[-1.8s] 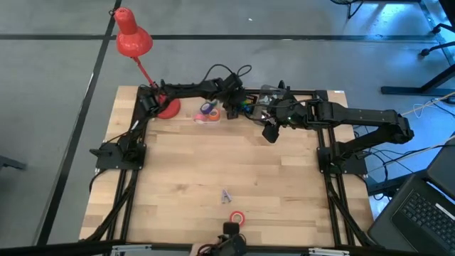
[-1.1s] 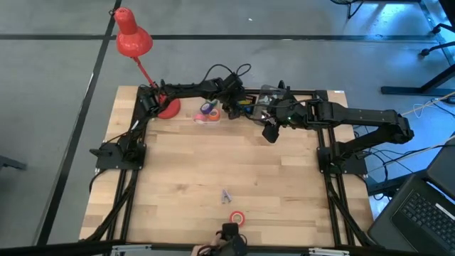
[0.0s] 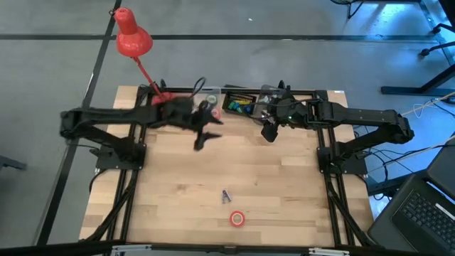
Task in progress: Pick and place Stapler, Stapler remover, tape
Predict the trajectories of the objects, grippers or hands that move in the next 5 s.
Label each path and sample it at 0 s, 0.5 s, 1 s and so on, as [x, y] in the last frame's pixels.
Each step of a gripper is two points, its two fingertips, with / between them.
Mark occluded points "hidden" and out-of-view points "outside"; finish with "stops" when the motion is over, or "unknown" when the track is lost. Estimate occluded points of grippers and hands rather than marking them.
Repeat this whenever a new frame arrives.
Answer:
robot's left gripper: [223, 123]/[223, 134] [211, 146]/[208, 157] [205, 148]/[203, 159] [205, 142]/[205, 154] stops
robot's right gripper: [259, 121]/[266, 109] [262, 165]/[264, 152] [256, 191]/[255, 177] [240, 193]/[241, 182] [229, 199]/[233, 192] stops

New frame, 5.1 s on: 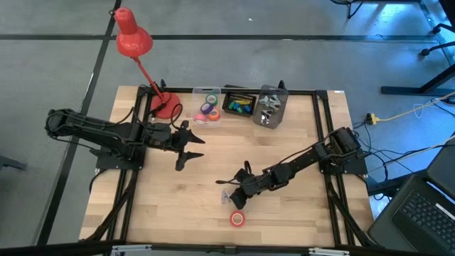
lavender staple remover: [226, 196] [223, 198] [220, 197] [217, 197] [215, 196] [214, 196] [213, 195] [213, 195] [213, 195] [211, 195] [207, 195]
robot's right gripper: [230, 197]/[232, 195] [226, 203]/[228, 200] [224, 201]/[224, 201] [221, 201]/[223, 198] [219, 197]/[221, 194] [219, 197]/[221, 194] [218, 197]/[219, 195] [219, 197]/[220, 195] [217, 197]/[221, 193] [216, 195]/[219, 191] [212, 198]/[214, 195]

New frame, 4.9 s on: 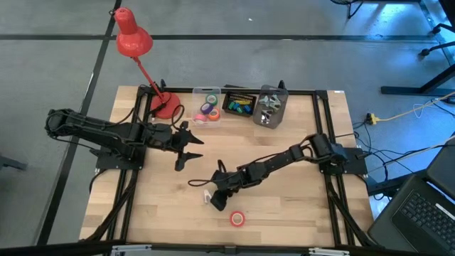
lavender staple remover: [208, 196] [203, 191] [203, 188] [203, 188] [203, 188] [203, 188] [209, 187] [229, 158] [242, 150] stops
robot's left gripper: [204, 144]/[203, 155] [203, 144]/[202, 155] [200, 149]/[200, 159] [191, 164]/[195, 169] [196, 182]/[201, 185] [199, 188]/[205, 191] [204, 188]/[205, 188] [230, 158]/[230, 158] [242, 145]/[242, 146] [245, 148]/[245, 149] [245, 149]/[245, 150]
robot's right gripper: [211, 200]/[214, 196] [211, 192]/[211, 192] [216, 182]/[216, 181] [247, 150]/[249, 148] [256, 151]/[259, 147] [257, 151]/[260, 147] [257, 151]/[260, 147] [253, 155]/[256, 151] [243, 157]/[245, 152] [243, 158]/[245, 154] [244, 154]/[244, 154]

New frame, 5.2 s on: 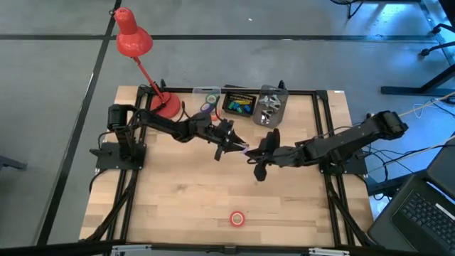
lavender staple remover: [245, 149] hidden hidden hidden hidden [269, 104] stops
red tape roll: [237, 218] [237, 218] [237, 218] [237, 218] [237, 218] [237, 218] [237, 218] [237, 218] [236, 217] [234, 207] [230, 170]
robot's left gripper: [246, 147]/[245, 151] [243, 132]/[242, 141] [244, 137]/[243, 146] [244, 137]/[243, 145] [243, 143]/[241, 151] [240, 171]/[237, 182] [237, 185]/[237, 196] [241, 204]/[240, 214] [237, 204]/[236, 214] [236, 206]/[235, 207] [233, 172]/[233, 174]
robot's right gripper: [245, 152]/[245, 152] [274, 122]/[274, 122] [272, 107]/[272, 107] [267, 111]/[267, 111] [264, 103]/[268, 99] [272, 112]/[276, 108] [269, 115]/[273, 111] [267, 111]/[270, 107] stops

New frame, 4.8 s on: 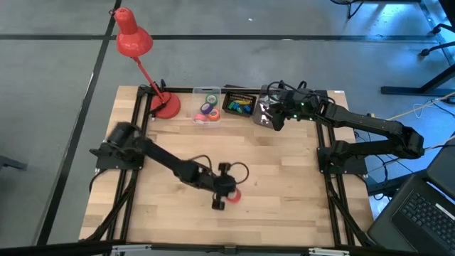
red tape roll: [233, 195] [225, 134] [203, 92] [202, 94] stops
robot's left gripper: [235, 189]/[235, 191] [225, 130]/[225, 131] [203, 89]/[203, 90] [200, 94]/[201, 95] [201, 90]/[204, 95] [210, 92]/[212, 101] [174, 126]/[174, 137] [175, 131]/[177, 140] [176, 129]/[178, 137] stops
robot's right gripper: [266, 110]/[270, 106] [266, 110]/[269, 106] [265, 109]/[269, 105] [264, 107]/[268, 103] [264, 107]/[268, 103] [263, 112]/[266, 107] [288, 137]/[289, 131] [288, 144]/[288, 144] [286, 144]/[286, 144] [286, 142]/[286, 140] [286, 142]/[286, 140]

